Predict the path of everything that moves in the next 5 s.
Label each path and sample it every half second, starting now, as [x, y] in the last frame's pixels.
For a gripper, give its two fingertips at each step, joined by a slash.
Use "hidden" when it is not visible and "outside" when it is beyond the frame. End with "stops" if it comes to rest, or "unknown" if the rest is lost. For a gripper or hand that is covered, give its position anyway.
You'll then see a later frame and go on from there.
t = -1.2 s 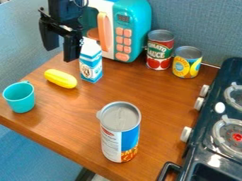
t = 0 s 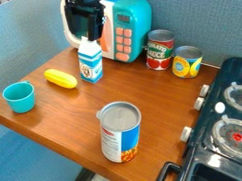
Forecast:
blue and white milk carton: [91, 61] [91, 61] [91, 61] [91, 61] [94, 60] [95, 52] [97, 44] [115, 49] [142, 69] [153, 81] [155, 82]
black robot gripper: [75, 30]/[94, 39] [75, 33]/[94, 42] [75, 36]/[93, 44] [75, 41]/[93, 49] [82, 49]/[98, 57] [81, 41]/[97, 49] [79, 34]/[97, 41] [96, 38]/[114, 46] [126, 56]/[143, 66] [137, 68]/[155, 78] [136, 70]/[156, 80]

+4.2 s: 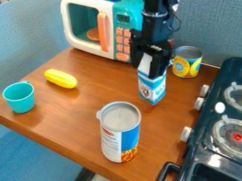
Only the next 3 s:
blue and white milk carton: [152, 80] [154, 81] [155, 83] stops
black robot gripper: [137, 67]/[155, 77] [136, 69]/[156, 79] [136, 71]/[157, 81] [104, 60]/[125, 70] [52, 41]/[71, 52] [30, 36]/[48, 47] [28, 40]/[46, 50]

